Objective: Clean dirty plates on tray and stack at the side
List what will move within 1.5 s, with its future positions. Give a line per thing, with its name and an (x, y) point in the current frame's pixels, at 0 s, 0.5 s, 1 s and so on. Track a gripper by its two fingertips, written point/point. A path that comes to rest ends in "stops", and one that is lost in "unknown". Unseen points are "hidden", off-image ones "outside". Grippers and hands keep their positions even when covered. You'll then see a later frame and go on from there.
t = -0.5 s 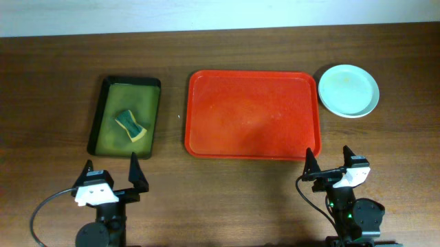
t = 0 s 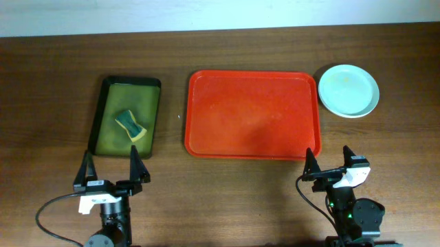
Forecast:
robot's left gripper: (88, 150)/(130, 145) (106, 158)/(145, 155) stops

